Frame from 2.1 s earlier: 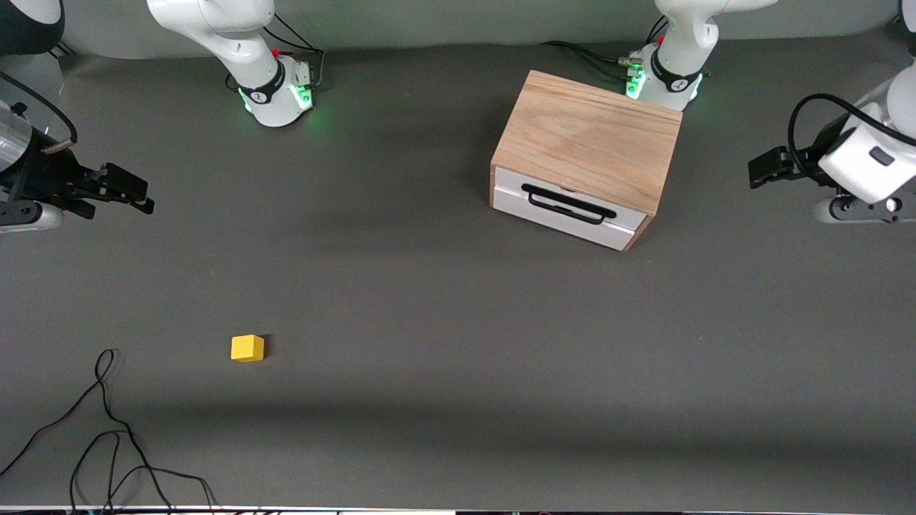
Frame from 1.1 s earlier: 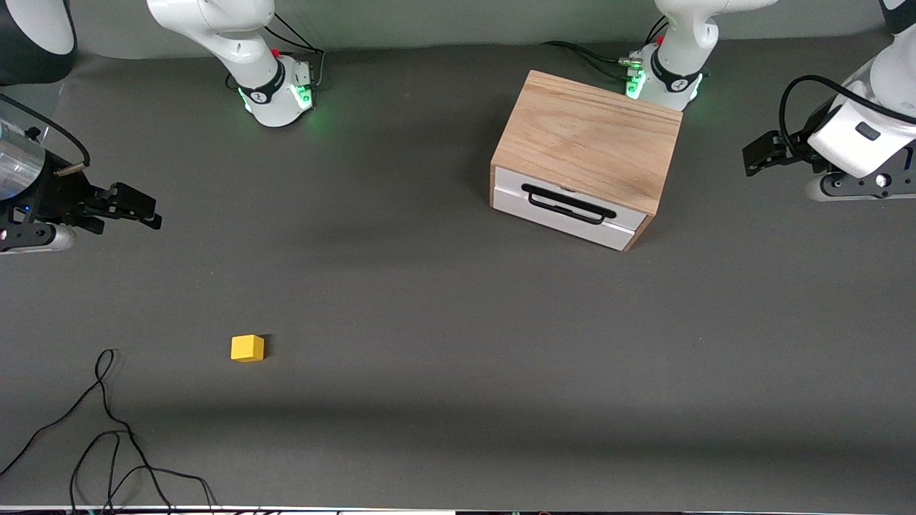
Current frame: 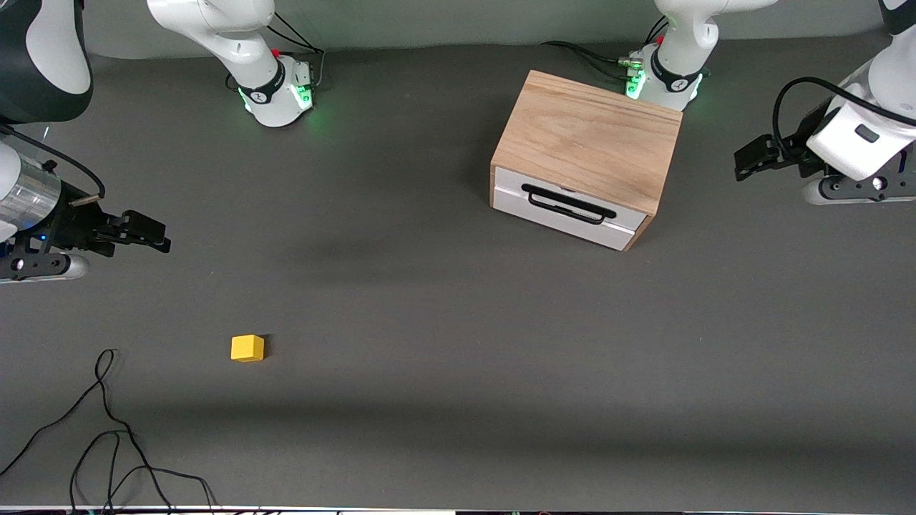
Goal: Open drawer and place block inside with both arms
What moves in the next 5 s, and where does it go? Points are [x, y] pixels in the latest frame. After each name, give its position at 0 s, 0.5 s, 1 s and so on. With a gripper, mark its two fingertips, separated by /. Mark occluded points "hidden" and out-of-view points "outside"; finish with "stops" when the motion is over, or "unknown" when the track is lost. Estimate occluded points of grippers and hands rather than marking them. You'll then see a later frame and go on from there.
robot's left gripper: [740, 176]/[800, 172] [687, 190]/[735, 165] [624, 241]/[656, 205] [579, 262]/[602, 224] [570, 247]/[588, 208] [570, 238]/[587, 201] [574, 230]/[582, 214] [575, 229]/[577, 224] [568, 240]/[571, 236] stops
robot's right gripper: [115, 251]/[166, 248] [113, 257]/[165, 254] [116, 261]/[168, 257] [125, 279]/[175, 275] [125, 279]/[175, 275] [134, 282]/[183, 278] [134, 281]/[183, 278] [134, 282]/[183, 279] [139, 296]/[187, 293] [166, 331]/[210, 329] [195, 344]/[235, 342]

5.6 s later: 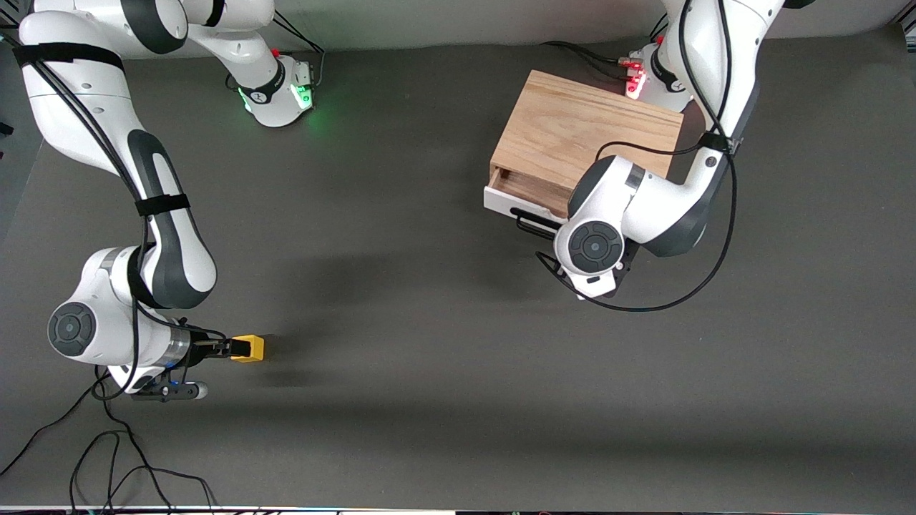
robot's left gripper: [567, 247]/[570, 242] [563, 260]/[573, 240] [559, 271]/[578, 235] [559, 271]/[578, 235] [553, 293]/[574, 257] [553, 295]/[575, 260] [559, 308]/[586, 270] [561, 305]/[589, 268] [626, 262]/[669, 229] [710, 224]/[770, 207] [759, 209]/[826, 204]
robot's right gripper: [208, 353]/[247, 352] [209, 353]/[248, 351] [209, 353]/[248, 352] [211, 354]/[249, 352] [214, 355]/[252, 354] [215, 356]/[254, 354] [220, 358]/[258, 357] [222, 360]/[260, 359] [239, 358]/[275, 356] [232, 350]/[268, 349] [230, 348]/[253, 347]

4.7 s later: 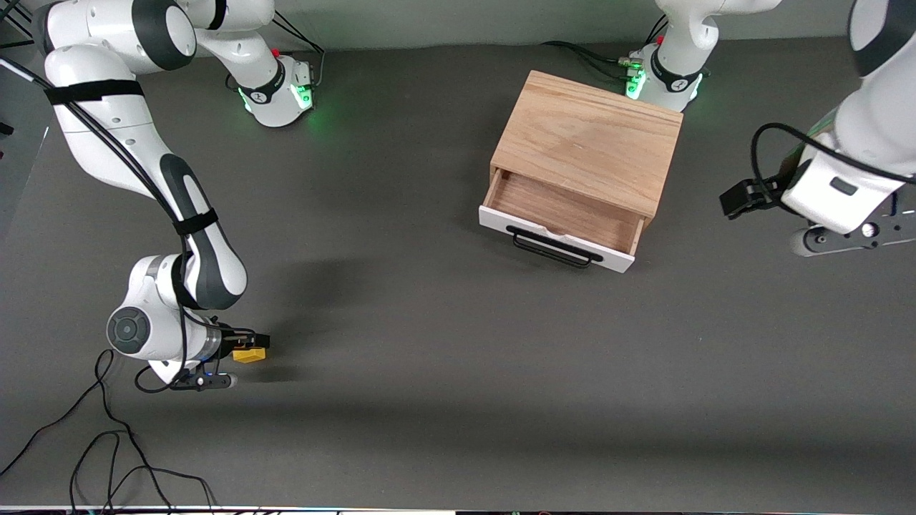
yellow block: [249, 348] [244, 353] [272, 342] [404, 282] [510, 216] [540, 192] [540, 192] [536, 200] [535, 204] stops
robot's left gripper: [733, 213]/[797, 203] [762, 205]/[830, 201] [764, 199]/[832, 195] [762, 202]/[829, 199] [754, 190]/[819, 187] stops
robot's right gripper: [229, 345]/[264, 344] [228, 352]/[250, 350] [256, 340]/[280, 341] [375, 290]/[400, 295] [505, 197]/[532, 203] [530, 187]/[555, 194] [529, 191]/[553, 197] [525, 196]/[548, 203] [517, 198]/[554, 209] [513, 192]/[558, 203] [368, 242]/[418, 254]

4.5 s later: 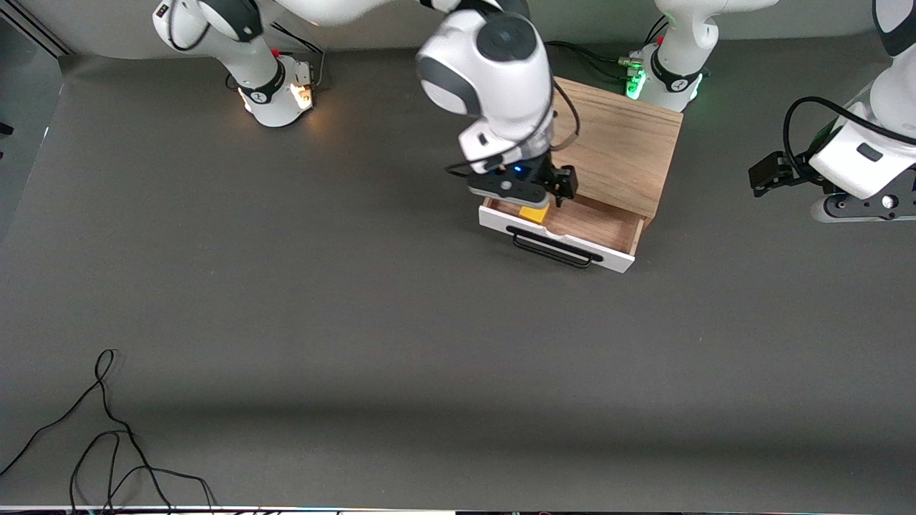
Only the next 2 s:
robot's left gripper: [758, 191]/[823, 188] [758, 191]/[823, 188] [770, 192]/[833, 189] [784, 191]/[847, 191] [771, 190]/[834, 191]
robot's right gripper: [512, 192]/[557, 203] [359, 245]/[409, 257] [162, 271]/[207, 283] [110, 234]/[162, 236] [95, 238]/[147, 238]

